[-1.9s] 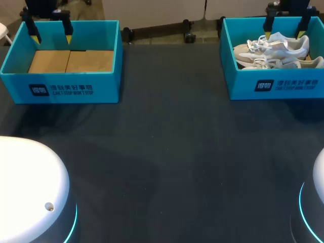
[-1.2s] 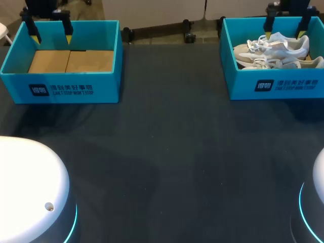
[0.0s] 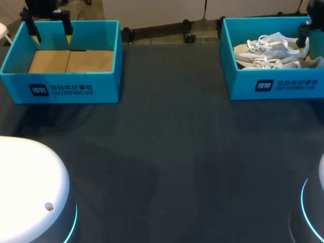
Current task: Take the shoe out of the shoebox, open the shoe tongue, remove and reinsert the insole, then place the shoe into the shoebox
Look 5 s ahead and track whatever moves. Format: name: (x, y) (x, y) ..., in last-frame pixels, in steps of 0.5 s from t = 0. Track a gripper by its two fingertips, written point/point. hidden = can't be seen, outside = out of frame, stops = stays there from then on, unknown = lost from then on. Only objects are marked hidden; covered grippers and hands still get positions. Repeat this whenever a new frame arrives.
white sneaker: (281, 72) (281, 72) (281, 72) (281, 72) (281, 72) (281, 72) (281, 72) (282, 67) (286, 58) (290, 45) (290, 36)
robot's right gripper: (302, 53)/outside (307, 59)/outside (311, 64)/outside (315, 68)/outside (312, 72)/outside (309, 76)/outside (316, 77)/(321, 77) (317, 71)/(321, 71) outside outside outside

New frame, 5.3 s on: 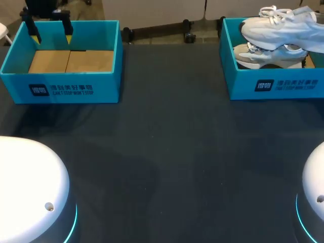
white sneaker: (290, 31) (268, 44) (250, 63) (240, 80) (219, 106) (201, 128) (191, 144) (174, 164) (169, 171) (171, 173) (172, 173)
robot's right gripper: outside (317, 47)/(322, 47) (300, 71)/(304, 71) (294, 77)/(298, 77) (261, 116)/(265, 117) (254, 127)/(258, 127) (239, 143)/(243, 143) (224, 156)/(228, 156) (220, 163)/(223, 163) (220, 163)/(224, 163) (220, 166)/(223, 166)

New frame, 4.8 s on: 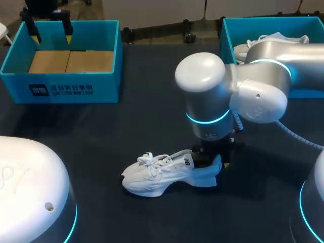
robot's right gripper: (220, 166)/(224, 166) (211, 165)/(226, 164) (205, 148)/(235, 146) (222, 146)/(247, 136) (232, 139)/(252, 132) (246, 146)/(254, 135) (248, 149)/(255, 135) (249, 159)/(251, 138) (249, 169)/(250, 146) (245, 169)/(244, 146) (235, 173)/(234, 150)

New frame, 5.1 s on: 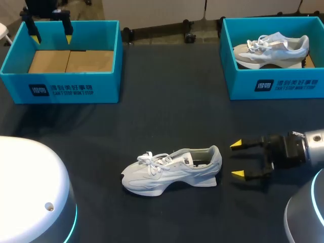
robot's left gripper: (41, 42)/(68, 42) (41, 42)/(68, 42) (41, 42)/(68, 42) (41, 42)/(68, 42) (41, 42)/(68, 42) (41, 42)/(68, 42) (41, 42)/(68, 42) (41, 42)/(68, 42) (47, 46)/(74, 44) (71, 60)/(99, 56) (99, 74)/(128, 70)
robot's right gripper: (232, 173)/(231, 150) (224, 178)/(221, 155) (216, 180)/(213, 157) (211, 180)/(208, 157) (206, 180)/(203, 157) (202, 181)/(199, 158) stops

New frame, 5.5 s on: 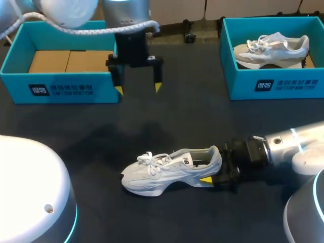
robot's left gripper: (125, 92)/(155, 89) (130, 91)/(160, 89) (148, 119)/(179, 118) (159, 139)/(189, 142) (169, 148)/(198, 152) (171, 154)/(198, 160) (168, 159)/(191, 166) (166, 160)/(185, 165) (169, 158)/(181, 161) (175, 157)/(176, 157) (157, 156)/(158, 156)

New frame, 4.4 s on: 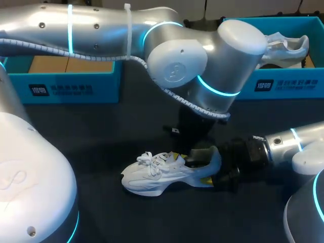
robot's left gripper: (175, 158)/(176, 158) (162, 156)/(163, 156) (138, 158)/(140, 158) (137, 166)/(138, 166) (124, 165)/(136, 163) (129, 144)/(142, 143) (153, 131)/(154, 132) (169, 129)/(169, 129) (177, 144)/(177, 144) (185, 147)/(185, 147) (188, 153)/(188, 154)

